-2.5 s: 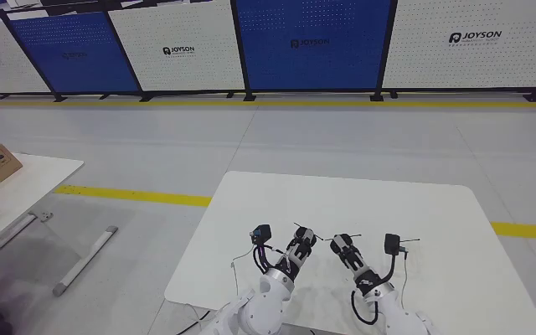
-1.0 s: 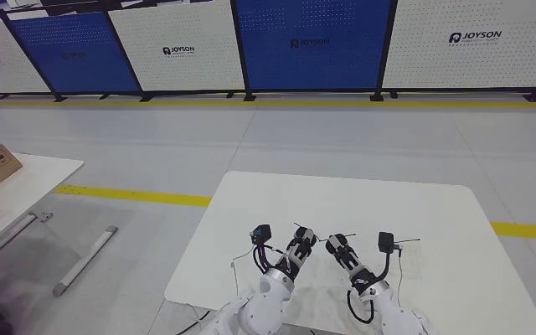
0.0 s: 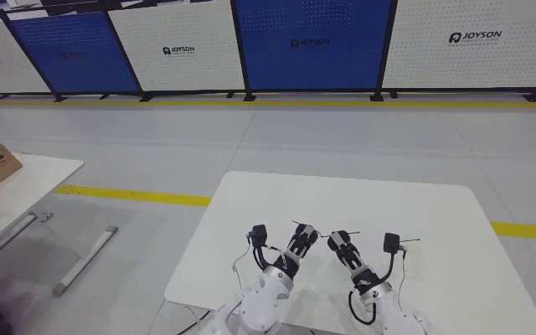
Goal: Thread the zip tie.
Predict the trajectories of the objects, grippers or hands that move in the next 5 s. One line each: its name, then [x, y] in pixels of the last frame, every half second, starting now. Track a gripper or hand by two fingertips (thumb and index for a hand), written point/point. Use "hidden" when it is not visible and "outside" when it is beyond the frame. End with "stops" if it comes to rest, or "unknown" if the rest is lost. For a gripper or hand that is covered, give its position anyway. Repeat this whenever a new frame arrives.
black zip tie: [307, 228] [307, 231] [307, 234] [307, 237] [307, 239] [308, 240] [306, 240] [308, 242] [309, 243] stops
robot's left gripper: [311, 224]/[311, 224] [311, 225]/[311, 224] [313, 229]/[314, 228] [313, 232]/[316, 229] [316, 232]/[316, 232] [316, 233]/[316, 232] [315, 232]/[315, 232] [317, 235]/[317, 235] [318, 236]/[318, 236] [312, 235]/[321, 228] [316, 232]/[316, 231]
robot's right gripper: [332, 232]/[332, 232] [333, 233]/[333, 233] [333, 233]/[333, 233] [332, 233]/[332, 233] [332, 234]/[332, 234] [330, 235]/[330, 235] [335, 231]/[340, 240] [338, 235]/[339, 235] [333, 235]/[333, 236] [338, 235]/[338, 235] [339, 235]/[339, 235]

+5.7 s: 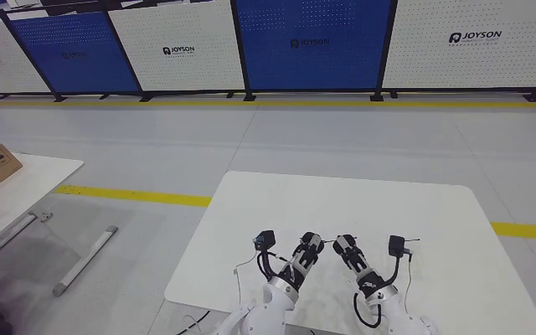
black zip tie: [314, 240] [312, 239] [314, 238] [315, 236] [314, 232] [315, 231] [319, 234] [321, 234] [326, 238] stops
black zip tie: [339, 240] [339, 240] [339, 240] [339, 236] [343, 231] [344, 230] [349, 232] [351, 231] [355, 238] stops
robot's left gripper: [318, 233]/[318, 233] [312, 237]/[322, 230] [321, 235]/[321, 235] [318, 232]/[318, 232] [318, 228]/[318, 228] [319, 227]/[319, 227] [325, 231]/[325, 231] [324, 229]/[324, 229] [329, 236]/[330, 235] stops
robot's right gripper: [337, 236]/[337, 236] [338, 236]/[338, 236] [335, 237]/[335, 237] [335, 234]/[338, 239] [344, 238]/[349, 255] [333, 245]/[359, 253] [329, 247]/[360, 251] [328, 248]/[357, 249] [335, 244]/[338, 244] [330, 244]/[341, 244] [329, 244]/[343, 243]

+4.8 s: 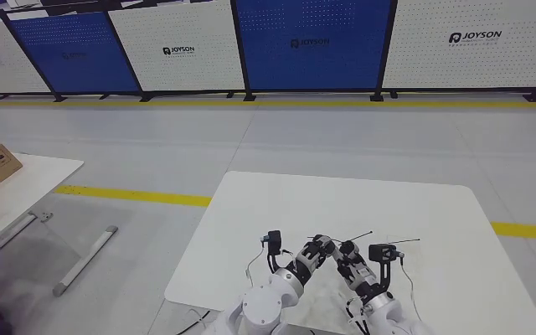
black zip tie: [354, 239] [354, 241] [353, 240] [350, 238] [353, 240] [358, 239] [355, 235] [356, 240] [352, 240] [348, 240] [344, 240]

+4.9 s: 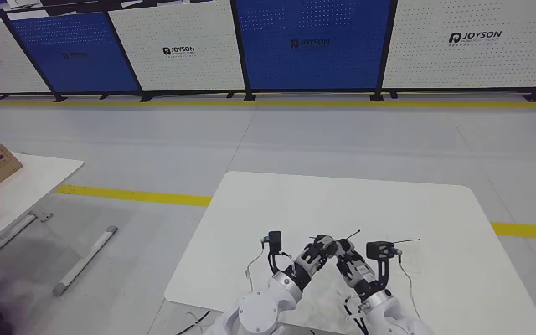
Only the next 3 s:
black zip tie: [327, 239] [327, 237] [327, 238] [318, 229] [306, 222] [299, 219] [289, 227]
black zip tie: [345, 240] [338, 242] [333, 246] [326, 238] [314, 232] [307, 229] [293, 236]
robot's left gripper: [331, 235]/[331, 235] [332, 233]/[332, 233] [333, 234]/[333, 233] [323, 225]/[323, 224] [307, 218]/[307, 217] [300, 215]/[300, 215] [291, 223]/[291, 223]
robot's right gripper: [334, 241]/[335, 241] [332, 242]/[333, 242] [331, 242]/[331, 242] [334, 239]/[339, 238] [401, 243]/[411, 248] [408, 244]/[414, 251] [448, 247]/[444, 259]

